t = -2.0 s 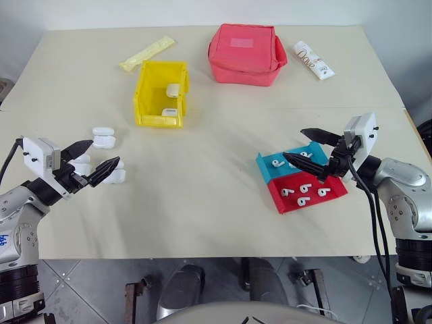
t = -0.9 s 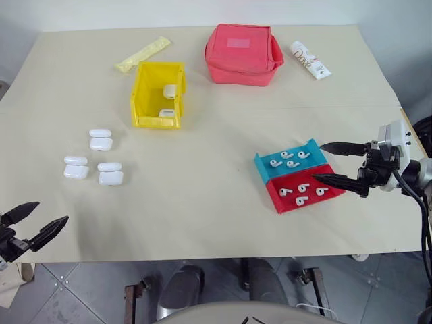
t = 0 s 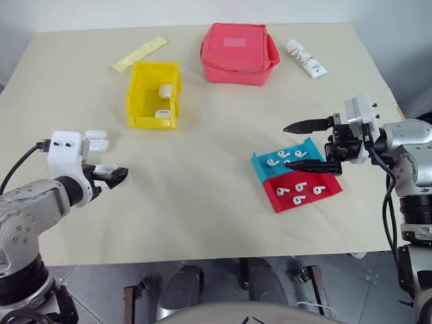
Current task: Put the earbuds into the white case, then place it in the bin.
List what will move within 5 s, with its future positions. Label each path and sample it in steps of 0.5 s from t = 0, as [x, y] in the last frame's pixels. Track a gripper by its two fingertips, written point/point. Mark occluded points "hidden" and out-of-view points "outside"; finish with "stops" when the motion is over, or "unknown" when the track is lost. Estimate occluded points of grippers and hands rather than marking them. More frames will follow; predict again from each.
white earbud charging case: [107, 176] [109, 174] [109, 174] [129, 167] [164, 154] [199, 158] [213, 172] [227, 187] [228, 191] [229, 193] [230, 194]
white earbud: [300, 200] [300, 200] [300, 200] [300, 200] [300, 200] [303, 201] [305, 201] [306, 202] stops
white earbud: [273, 163] [273, 163] [273, 163] [273, 163] [273, 163] [277, 163] [279, 164] stops
left gripper: [108, 169]/[128, 169] [103, 171]/[124, 172] [101, 175]/[124, 178] [122, 167]/[145, 172] [157, 152]/[179, 161] [194, 151]/[213, 169] [213, 161]/[225, 186] [232, 172]/[238, 204] [232, 176]/[239, 207] [233, 178]/[241, 209] [234, 179]/[243, 211]
right gripper: [283, 130]/[283, 165] [281, 134]/[283, 168] [280, 138]/[281, 172] [284, 139]/[283, 173] [290, 140]/[287, 173] [305, 146]/[294, 179] [320, 159]/[305, 191] [335, 173]/[315, 202] [326, 181]/[311, 205] [316, 187]/[306, 210] [310, 191]/[303, 213]

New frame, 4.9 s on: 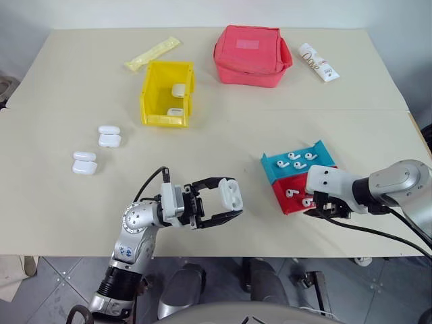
white earbud charging case: [230, 194] [230, 194] [230, 194] [236, 192] [242, 181] [246, 169] [244, 167] [248, 164] [238, 150] [224, 146] [212, 145]
white earbud: [308, 202] [308, 202] [307, 204] [287, 184] [263, 167] [248, 158] [246, 155] [252, 156] [242, 143] [227, 139] [214, 139]
left gripper: [234, 179]/[243, 211] [234, 179]/[243, 211] [233, 178]/[243, 210] [240, 176]/[248, 208] [246, 167]/[254, 200] [248, 157]/[257, 189] [246, 155]/[256, 186] [249, 151]/[258, 183] [240, 138]/[249, 169] [226, 134]/[236, 163] [212, 134]/[224, 161]
right gripper: [311, 191]/[303, 213] [310, 192]/[303, 213] [306, 198]/[302, 210] [285, 178]/[282, 189] [261, 161]/[258, 172] [246, 151]/[241, 163] [244, 148]/[240, 159] [253, 153]/[248, 167] [265, 154]/[254, 182] [319, 151]/[298, 181] [332, 154]/[312, 184]

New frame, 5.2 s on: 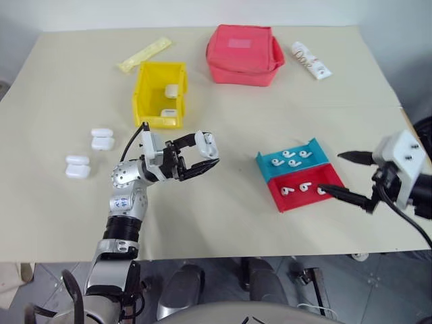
white earbud charging case: [207, 145] [207, 153] [210, 154] [210, 156] [212, 156] [222, 154] [231, 152] [236, 148] [237, 146] [237, 148] [236, 149]
white earbud: [209, 138] [209, 145] [211, 146] [211, 149] [213, 149] [224, 147] [234, 145] hidden [242, 139] [242, 142] [240, 143]
white earbud: [277, 163] [279, 163] [279, 163] [278, 162] [272, 158] [260, 147] [247, 137] [241, 140] [242, 148] [242, 151] [242, 153]
left gripper: [206, 134]/[219, 160] [206, 142]/[221, 166] [208, 143]/[224, 167] [208, 145]/[225, 170] [211, 145]/[227, 170] [222, 143]/[235, 169] [233, 141]/[243, 168] [239, 137]/[248, 166] [240, 135]/[248, 164] [240, 138]/[248, 167] [238, 139]/[247, 167]
right gripper: [337, 155]/[317, 186] [292, 143]/[286, 159] [279, 151]/[274, 163] [278, 155]/[273, 167] [272, 152]/[267, 163] [259, 142]/[254, 153] [247, 132]/[241, 143] [241, 136]/[235, 146] [242, 145]/[236, 154] [243, 148]/[236, 157] [243, 149]/[236, 158]

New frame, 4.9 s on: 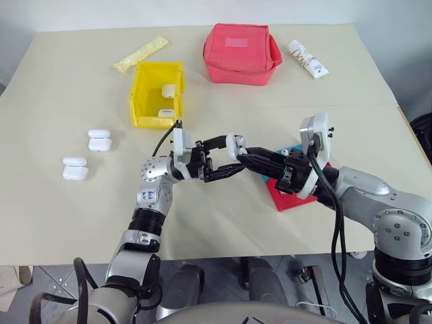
white earbud charging case: [236, 148] [233, 153] [233, 155] [232, 157] [232, 159] [234, 159] [236, 159] [236, 158] [236, 159] [236, 157] [239, 146]
white earbud: [240, 142] [237, 146] [237, 148] [236, 150] [236, 151] [239, 151] [240, 151] [240, 151] [239, 152] [238, 151] hidden
white earbud: [242, 152] [238, 156] [238, 159] [237, 161] [237, 163] [239, 163] [240, 163] [241, 161] [240, 164] [239, 163] hidden
left gripper: [239, 138]/[247, 166] [236, 142]/[244, 169] [236, 144]/[245, 171] [235, 146]/[244, 174] [235, 147]/[243, 176] [237, 148]/[246, 177] [238, 148]/[247, 176] [239, 146]/[248, 175] [238, 147]/[246, 175] [238, 145]/[242, 171] [241, 136]/[246, 162]
right gripper: [244, 148]/[236, 157] [240, 152]/[233, 161] [240, 154]/[233, 163] [237, 155]/[231, 166] [235, 156]/[230, 167] [238, 157]/[233, 167] [240, 157]/[235, 167] [240, 156]/[237, 166] [245, 150]/[241, 159] [243, 136]/[242, 139] [223, 146]/[221, 150]

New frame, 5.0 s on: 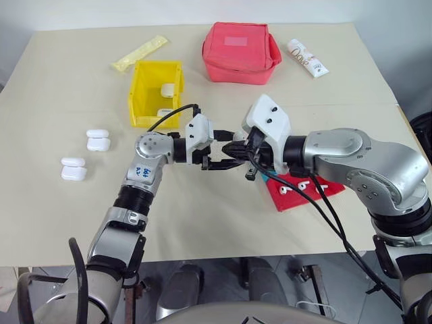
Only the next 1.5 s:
white earbud charging case: [239, 146] [221, 141] [188, 106] [153, 88]
left gripper: [241, 136]/[246, 162] [223, 129]/[227, 156] [184, 97]/[200, 115] [144, 78]/[167, 90]
right gripper: [223, 146]/[221, 150] [259, 142]/[259, 145] [280, 141]/[270, 167] [287, 141]/[272, 169]

